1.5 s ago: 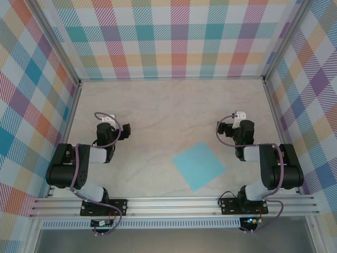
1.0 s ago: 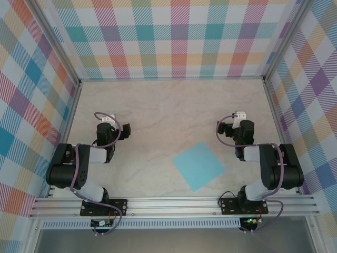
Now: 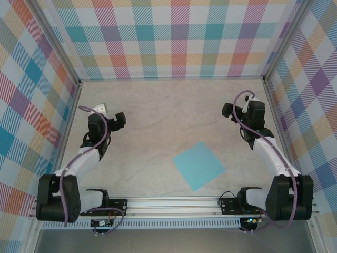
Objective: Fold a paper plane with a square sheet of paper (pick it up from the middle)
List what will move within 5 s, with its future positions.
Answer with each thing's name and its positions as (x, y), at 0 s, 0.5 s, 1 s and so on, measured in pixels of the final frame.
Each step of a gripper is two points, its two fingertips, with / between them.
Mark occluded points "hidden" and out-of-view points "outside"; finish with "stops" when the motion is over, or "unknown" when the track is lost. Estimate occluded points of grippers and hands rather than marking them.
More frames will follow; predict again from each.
light blue paper sheet: (199, 166) (199, 166) (199, 166) (193, 156) (186, 146) (181, 139) stops
robot's left gripper: (102, 118)/(120, 114) (103, 132)/(119, 123) (107, 138)/(123, 129) (107, 137)/(123, 129) (108, 138)/(124, 129) (110, 139)/(126, 130) (112, 141)/(127, 131) stops
robot's right gripper: (227, 106)/(243, 112) (204, 146)/(220, 149) (196, 157)/(211, 154) (190, 152)/(206, 149) (179, 137)/(195, 135) (175, 133)/(192, 130) (172, 140)/(187, 134) (174, 139)/(188, 133) (175, 139)/(186, 134) (174, 139)/(187, 134) (174, 142)/(189, 135)

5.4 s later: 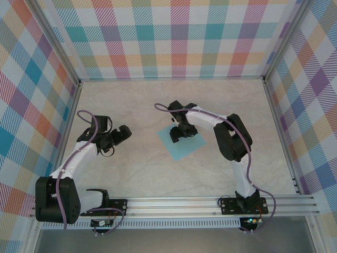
light blue paper sheet: (182, 139) (181, 139) (181, 139) (181, 139) (178, 138) (174, 135) (171, 133) (174, 138) (177, 143) stops
robot's left gripper: (114, 144)/(128, 134) (119, 148)/(133, 138) (121, 148)/(135, 138) (125, 143)/(139, 135) (126, 143)/(140, 136) (129, 144)/(142, 135) (143, 137)/(154, 130) (162, 145)/(168, 141) (174, 142)/(175, 141) stops
robot's right gripper: (176, 141)/(189, 136) (178, 140)/(187, 136) (173, 136)/(188, 131) (170, 137)/(185, 131) (173, 137)/(185, 132) (176, 136)/(181, 135) (171, 128)/(174, 129) (176, 137)/(180, 139) (178, 138)/(182, 140) (180, 137)/(186, 140) (180, 141)/(188, 144)

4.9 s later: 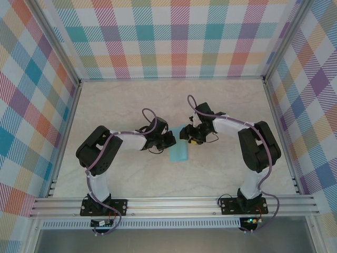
robot's left gripper: (175, 143)/(175, 143) (174, 143)/(175, 143) (163, 137)/(168, 135) (159, 139)/(164, 136) (160, 139)/(165, 136) (161, 140)/(167, 137) (167, 141)/(172, 138) (174, 141)/(177, 139) (174, 140)/(177, 139) (174, 140)/(177, 139) (176, 138)/(179, 136)
robot's right gripper: (180, 139)/(188, 142) (181, 143)/(187, 145) (183, 144)/(188, 145) (184, 144)/(188, 145) stops

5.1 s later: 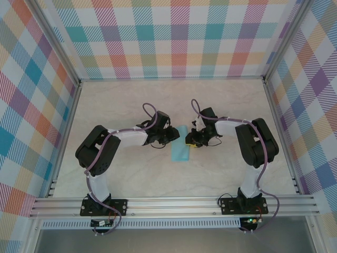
robot's right gripper: (186, 144)/(188, 145) (186, 144)/(188, 145) (186, 144)/(188, 145) (186, 144)/(189, 145) (186, 144)/(189, 145) (190, 142)/(195, 144) (186, 146)/(193, 148) stops

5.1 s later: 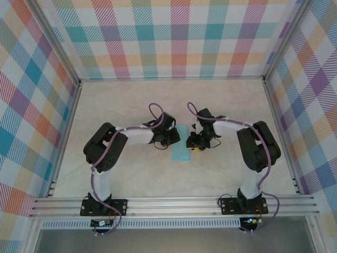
robot's left gripper: (177, 140)/(179, 140) (177, 140)/(178, 140) (177, 140)/(178, 140) (177, 140)/(178, 140) (176, 138)/(178, 137) (174, 134)/(176, 133) (175, 133)/(176, 132) (177, 136)/(178, 135) stops
robot's right gripper: (188, 148)/(192, 149) (187, 147)/(192, 148) (186, 134)/(191, 135) (186, 136)/(190, 136) (187, 136)/(191, 137) (186, 136)/(191, 137) (186, 136)/(191, 137) (187, 136)/(192, 137) (186, 136)/(192, 137) (187, 137)/(194, 138) (186, 148)/(192, 150)

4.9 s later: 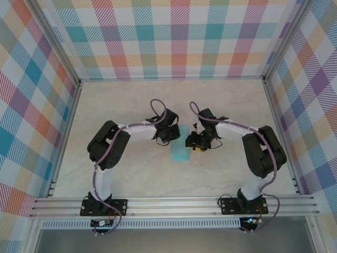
robot's right gripper: (187, 147)/(193, 149) (186, 149)/(191, 151) (187, 150)/(192, 152) (186, 151)/(192, 152) (186, 152)/(193, 153) (186, 152)/(193, 153) (186, 153)/(193, 153) (184, 148)/(191, 149) (185, 138)/(186, 139) (186, 140)/(186, 140) (184, 132)/(184, 132)

